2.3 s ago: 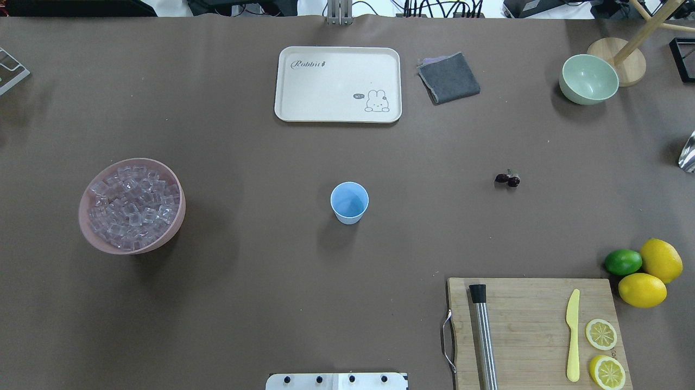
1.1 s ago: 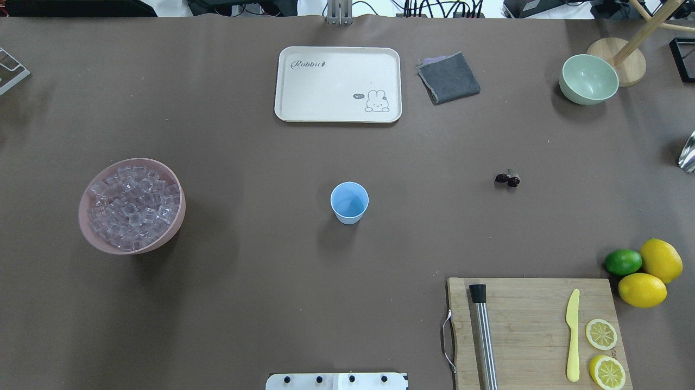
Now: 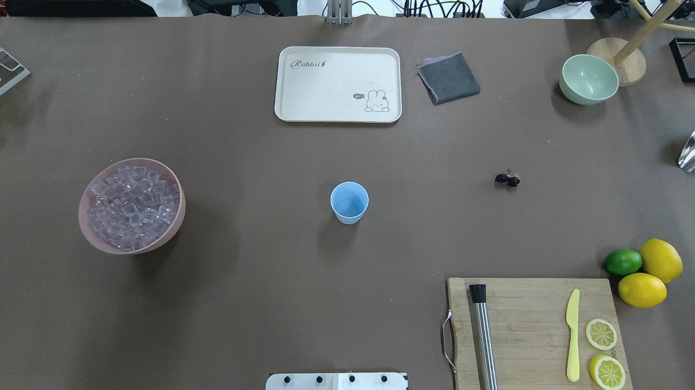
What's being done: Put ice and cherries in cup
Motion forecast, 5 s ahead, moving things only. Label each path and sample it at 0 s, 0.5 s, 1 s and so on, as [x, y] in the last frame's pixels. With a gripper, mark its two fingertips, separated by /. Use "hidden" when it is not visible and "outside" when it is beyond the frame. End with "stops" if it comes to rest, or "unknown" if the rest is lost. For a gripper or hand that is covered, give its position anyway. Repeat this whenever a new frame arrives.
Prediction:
clear ice cube: [131, 232] [131, 232] [131, 232] [131, 232] [131, 232] [131, 232] [131, 232] [131, 232] [131, 232] [131, 232] [143, 219]
robot's left gripper: outside outside outside outside [4, 177]/[46, 187] [54, 196]/[98, 207] [84, 213]/[123, 225] [105, 220]/[135, 230] [108, 222]/[130, 229] stops

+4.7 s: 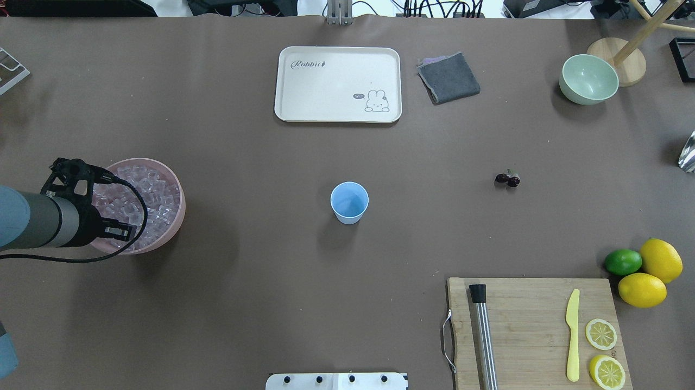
clear ice cube: [131, 232] [149, 213] [166, 194] [211, 175] [329, 159] [368, 159] [371, 167] [364, 178] [359, 195] [353, 205] [351, 207]
robot's left gripper: [108, 224]/[132, 230] [108, 226]/[126, 230] [101, 211]/[114, 213] [197, 183]/[210, 184] [299, 170]/[313, 170] [341, 164]/[354, 164] [348, 174]/[360, 174] [335, 181]/[347, 182] [338, 191]/[353, 192] [324, 183]/[366, 186] [249, 162]/[289, 171]
robot's right gripper: outside outside outside outside outside outside outside outside outside [680, 170]/outside [646, 160]/[678, 153]

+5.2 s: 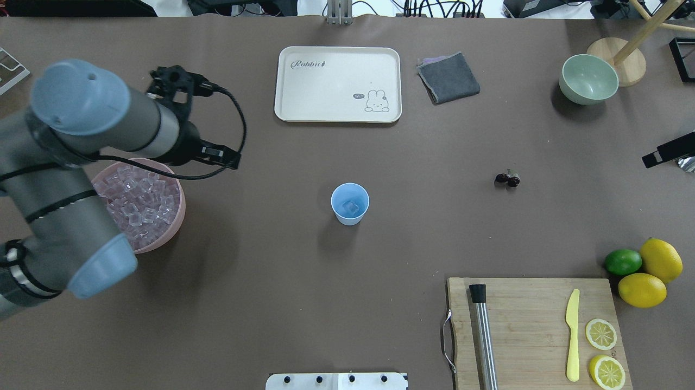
robot's left gripper: [200, 155]/[239, 164] [108, 162]/[151, 168] [94, 193]/[140, 198] [106, 214]/[144, 218] [120, 220]/[149, 224] [125, 220]/[152, 223] [127, 220]/[150, 223] [132, 221]/[143, 222] [127, 210]/[139, 211] [201, 198]/[213, 198] [293, 194]/[305, 193]
robot's right gripper: [646, 163]/[680, 154] [653, 172]/[687, 164] [655, 179]/[689, 170] [654, 179]/[688, 169] [655, 180]/[689, 170] [655, 179]/[688, 170] [655, 180]/[688, 170] [656, 185]/[688, 176] [658, 189]/[690, 180] [658, 190]/[690, 181] [657, 186]/[692, 175]

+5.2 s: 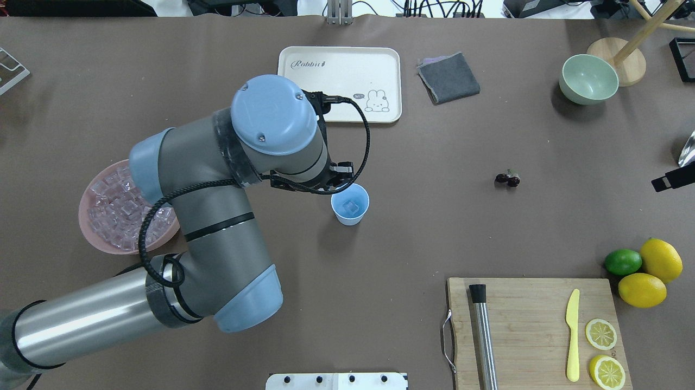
robot's left gripper: [313, 189]/[324, 188] [327, 195]/[338, 194] [337, 194]/[348, 193] [338, 193]/[349, 192] [322, 193]/[365, 189] [263, 182]/[306, 182] [171, 168]/[215, 178] [112, 191]/[159, 192] [128, 208]/[174, 192] [120, 207]/[158, 181] [127, 205]/[147, 182]
robot's right gripper: [656, 186]/[692, 174] [657, 188]/[693, 176] [657, 190]/[693, 178] [657, 190]/[693, 179] [658, 192]/[694, 181] [660, 194]/outside [662, 196]/outside [660, 196]/outside [651, 201]/[686, 188] [647, 202]/[680, 187] [631, 197]/[662, 180]

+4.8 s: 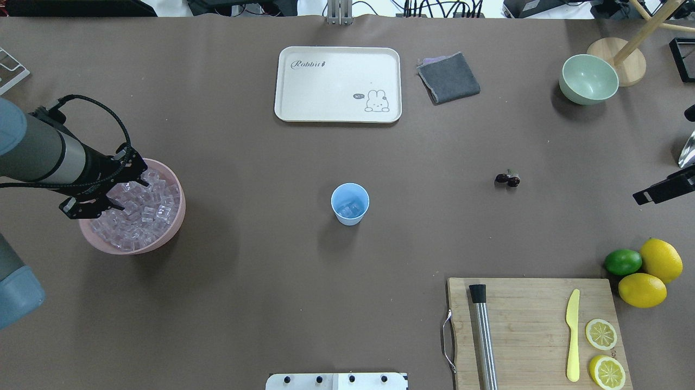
robot's left gripper: [119, 207]/[146, 181] [137, 203]/[155, 181] [146, 205]/[163, 183] [151, 215]/[167, 192] [149, 220]/[165, 198] [154, 226]/[169, 205] [158, 225]/[170, 209] [154, 218]/[162, 208] [176, 202]/[183, 191] [272, 205]/[280, 194] [353, 213]/[362, 205]
robot's right gripper: [638, 199]/[670, 183] [618, 190]/[649, 173] [613, 187]/[643, 169] [610, 184]/[639, 166] [610, 184]/[639, 167] [610, 185]/[640, 168] [613, 187]/[642, 170] [615, 190]/[644, 173] [609, 187]/[639, 172] [576, 169]/[609, 159] [560, 165]/[595, 157]

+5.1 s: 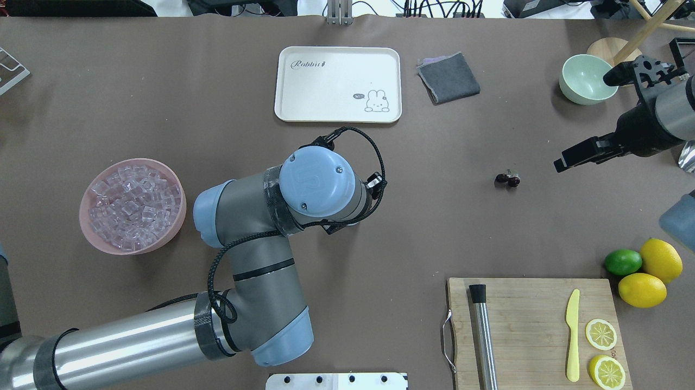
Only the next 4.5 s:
robot's left gripper: [357, 212]/[366, 205] [363, 205]/[373, 199] [346, 203]/[356, 197] [336, 207]/[367, 188] [332, 203]/[370, 179] [329, 199]/[367, 174] stops
robot's right gripper: [557, 167]/[592, 160] [535, 178]/[572, 172] [522, 188]/[559, 181] [507, 203]/[543, 194] [488, 185]/[518, 179] [488, 177]/[516, 175] [489, 178]/[507, 177] [491, 178]/[508, 177] [497, 178]/[511, 178] [499, 179]/[512, 178]

